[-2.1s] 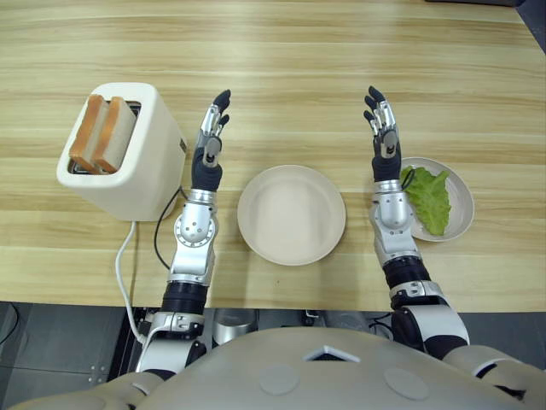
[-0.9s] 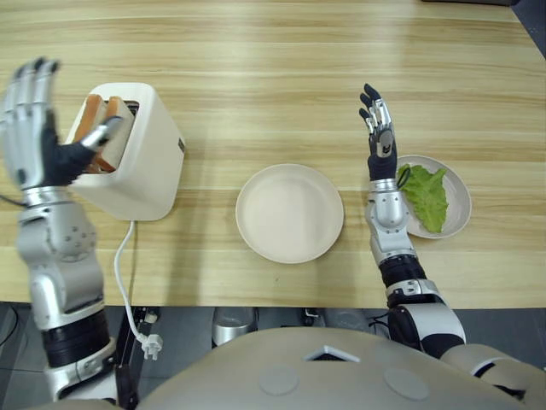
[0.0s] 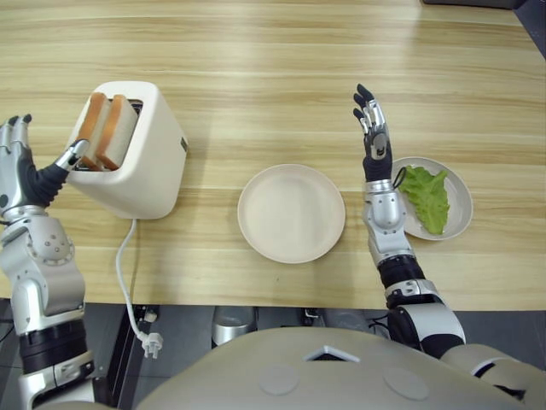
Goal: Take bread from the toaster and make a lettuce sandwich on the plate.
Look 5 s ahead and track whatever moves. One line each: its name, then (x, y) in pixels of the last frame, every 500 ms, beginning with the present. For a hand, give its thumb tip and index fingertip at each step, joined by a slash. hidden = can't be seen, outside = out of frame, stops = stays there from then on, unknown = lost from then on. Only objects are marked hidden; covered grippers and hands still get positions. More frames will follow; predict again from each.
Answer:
bread slice: (116, 133) (115, 133) (113, 133) (113, 133) (113, 133) (113, 133) (107, 130) (103, 129) (112, 131) stops
left robot hand: (86, 142)/(29, 116) (117, 148)/(67, 123) (101, 133)/(44, 106) (102, 136)/(47, 111) (102, 139)/(49, 115) (107, 142)/(59, 120) (106, 142)/(73, 133) (98, 138)/(69, 132) (104, 138)/(65, 117) (85, 136)/(40, 109) (86, 143)/(38, 119)

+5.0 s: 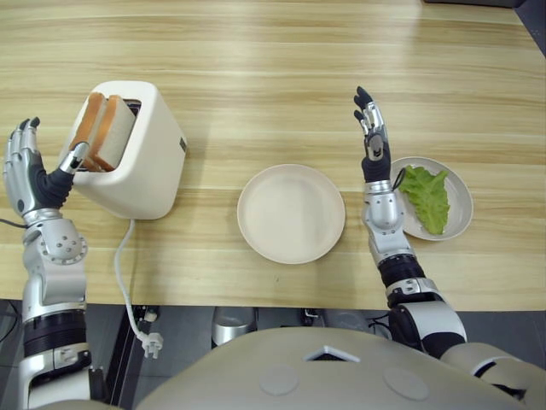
bread slice: (91, 132) (88, 127) (72, 96) (57, 65) (104, 52) (274, 119) (295, 183) (297, 208) (302, 213) stops
bread slice: (112, 133) (116, 132) (115, 132) (113, 132) (116, 131) (120, 130) (114, 134) (119, 135) stops
green lettuce leaf: (426, 197) (426, 197) (426, 197) (426, 197) (428, 198) (431, 199) (427, 195) (429, 196) (429, 196) (431, 190) (419, 168)
small glossy plate: (425, 198) (425, 198) (425, 198) (425, 198) (427, 199) (430, 200) (425, 196) (427, 197) (427, 197) (446, 189) (445, 187)
left robot hand: (86, 143)/(38, 119) (88, 143)/(66, 138) (56, 93)/(41, 92) (25, 44)/(16, 46) (68, 17)/(57, 18) (254, 87)/(235, 74) (282, 156)/(269, 147) (285, 186)/(272, 178) (292, 185)/(285, 167) (274, 158)/(265, 132) (247, 142)/(236, 103)
right robot hand: (376, 138)/(358, 87) (375, 138)/(357, 88) (377, 137)/(360, 86) (380, 136)/(363, 84) (402, 134)/(396, 78) (452, 154)/(480, 93) (435, 192)/(465, 139) (417, 203)/(439, 153) (408, 213)/(426, 167) (424, 201)/(431, 184) (417, 179)/(420, 164)

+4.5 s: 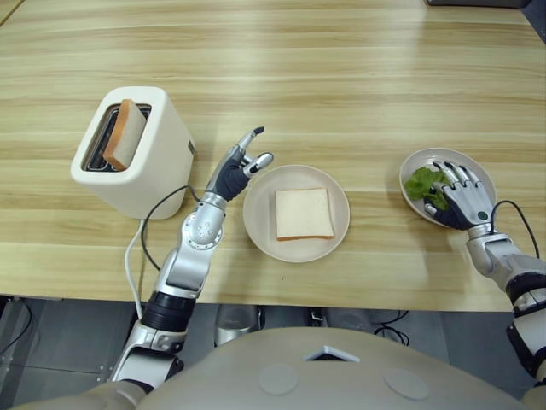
bread slice: (124, 135) (122, 133) (121, 132) (121, 130) (121, 128) (121, 128) (121, 128) (121, 128) (120, 127) (173, 135) (233, 144)
green lettuce leaf: (431, 190) (419, 167) (392, 145) (332, 149) (300, 182) (296, 210) (300, 209) stops
left robot hand: (272, 156)/(264, 129) (245, 141)/(235, 101) (195, 116)/(175, 58) (105, 99)/(53, 37) (84, 118)/(17, 76) (106, 135)/(49, 97) (118, 135)/(63, 99) (123, 138)/(79, 109) (124, 142)/(101, 127) (170, 142)/(154, 128) (222, 141)/(211, 127)
right robot hand: (426, 200)/(432, 185) (416, 177)/(419, 162) (393, 156)/(393, 140) (336, 161)/(331, 147) (305, 191)/(297, 181) (301, 221)/(290, 209) (306, 231)/(288, 196) (310, 236)/(285, 181) (315, 223)/(293, 164) (337, 213)/(322, 143) (362, 203)/(355, 122)

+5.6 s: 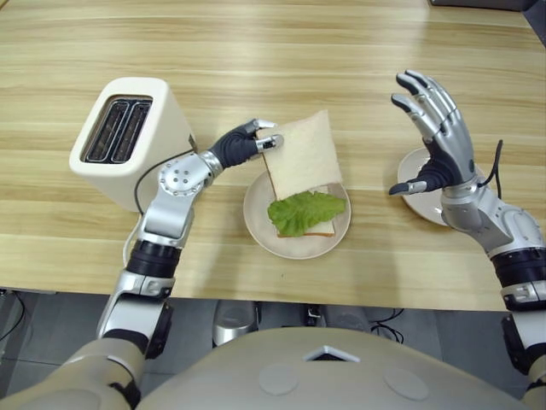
bread slice: (305, 212) (305, 212) (305, 212) (304, 211) (302, 209) (301, 210) (302, 213) (304, 213) (306, 213) (304, 208) (306, 164)
bread slice: (301, 155) (308, 184) (300, 197) (304, 196) (304, 199) (303, 203) (304, 206) (307, 205) (310, 205) (306, 201) (308, 155)
green lettuce leaf: (303, 211) (303, 211) (303, 211) (303, 211) (301, 209) (301, 209) (303, 210) (306, 211) (309, 211) (306, 207) (309, 162)
large beige plate: (298, 210) (298, 210) (298, 210) (297, 210) (295, 207) (293, 207) (294, 210) (298, 210) (300, 211) (296, 207) (302, 160)
small glossy plate: (446, 188) (446, 188) (446, 188) (446, 188) (446, 188) (446, 188) (448, 189) (453, 194) (456, 196) (446, 190) (445, 190)
left robot hand: (282, 139)/(276, 126) (293, 165)/(286, 155) (290, 178)/(284, 168) (293, 177)/(287, 167) (293, 178)/(285, 171) (290, 142)/(275, 132) (285, 106)/(265, 51) (283, 167)/(275, 124) (268, 235)/(274, 221) (241, 245)/(247, 234) (261, 199)/(265, 190)
right robot hand: (390, 191)/(392, 98) (368, 209)/(357, 128) (353, 228)/(332, 157) (336, 246)/(307, 187) (320, 244)/(295, 196) (319, 246)/(295, 201) (322, 238)/(299, 191) (341, 228)/(326, 195) (352, 236)/(347, 225) (321, 283)/(313, 274) (322, 214)/(317, 206)

